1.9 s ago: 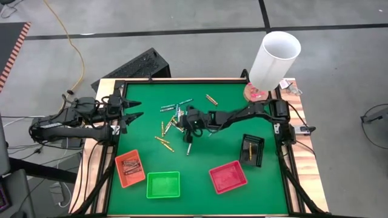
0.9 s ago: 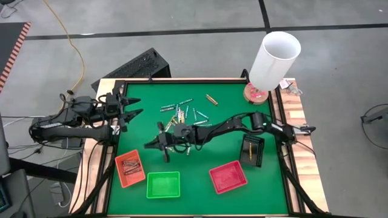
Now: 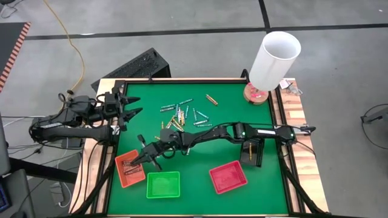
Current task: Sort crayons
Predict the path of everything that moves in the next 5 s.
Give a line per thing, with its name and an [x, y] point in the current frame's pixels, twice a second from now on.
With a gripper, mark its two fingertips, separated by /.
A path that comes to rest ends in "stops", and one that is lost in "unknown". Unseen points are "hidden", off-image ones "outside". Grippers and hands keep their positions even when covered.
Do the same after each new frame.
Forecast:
robot's right gripper: [131, 163]/[131, 163] [133, 163]/[133, 163] [130, 159]/[130, 159] [130, 163]/[130, 163] [132, 168]/[132, 168] [131, 163]/[131, 163] [128, 159]/[128, 159] [128, 164]/[128, 164] [130, 172]/[130, 172] stops

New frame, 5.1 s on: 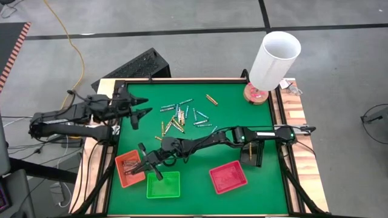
robot's left gripper: [148, 100]/[151, 108] [138, 99]/[142, 106] [125, 92]/[132, 98] [126, 91]/[133, 97] [127, 92]/[134, 98] [127, 92]/[134, 98] [128, 96]/[134, 103] stops
robot's right gripper: [132, 172]/[132, 172] [129, 152]/[129, 152] [128, 154]/[128, 154] [132, 169]/[132, 169] [131, 167]/[131, 167] [131, 168]/[129, 161] [134, 159]/[133, 152] [154, 133]/[153, 126] [188, 105]/[189, 99] [216, 95]/[218, 89] [212, 102]/[215, 97]

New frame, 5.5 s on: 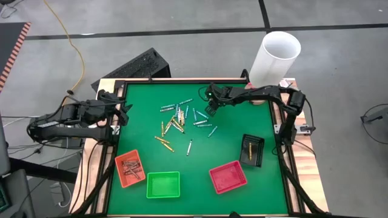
brown crayon: hidden hidden hidden hidden hidden hidden hidden [184, 108] [168, 122] [147, 137] [134, 153]
robot's right gripper: [211, 104]/[214, 100] [210, 108]/[213, 104] [209, 108]/[211, 105] [210, 108]/[212, 105] [211, 109]/[213, 107] [213, 109]/[213, 108] [207, 107]/[207, 107] [189, 111]/[189, 111] [174, 122]/[174, 122] [154, 137]/[154, 137] [138, 151]/[138, 151]

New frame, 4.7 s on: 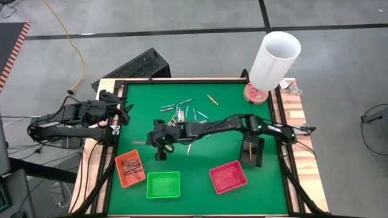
brown crayon: [139, 143] [130, 159] [132, 170] stops
robot's right gripper: [147, 143]/[147, 143] [134, 160]/[134, 160] [136, 171]/[136, 171] [138, 168]/[138, 168] [137, 169]/[137, 169] [137, 170]/[137, 170] [138, 170]/[137, 169] [137, 169]/[136, 167] [139, 152]/[139, 149] [164, 120]/[164, 118] [192, 102]/[192, 100]

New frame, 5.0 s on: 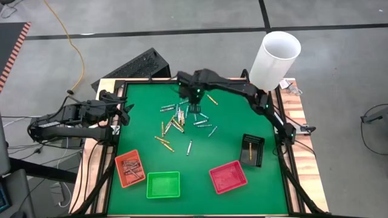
robot's right gripper: [192, 102]/[192, 100] [183, 92]/[183, 90] [178, 106]/[179, 104] [177, 119]/[178, 117] [178, 121]/[179, 120] [179, 124]/[180, 122] [176, 126]/[177, 124] [174, 127]/[177, 122] [176, 128]/[178, 124] [178, 127]/[179, 126] [176, 124]/[176, 124]

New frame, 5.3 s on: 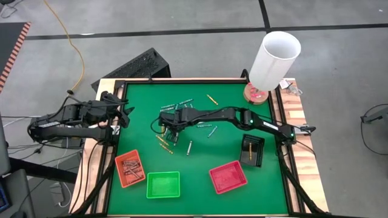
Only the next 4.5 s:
yellow crayon: hidden hidden [150, 169] [155, 179] hidden hidden hidden hidden [167, 180] [167, 180]
robot's right gripper: [174, 127]/[174, 127] [162, 142]/[162, 141] [151, 168]/[151, 168] [153, 181]/[153, 181] [162, 179]/[162, 179] [165, 179]/[165, 179] [166, 181]/[166, 179] [163, 180]/[163, 178] [158, 152]/[158, 149] [159, 131]/[160, 129]

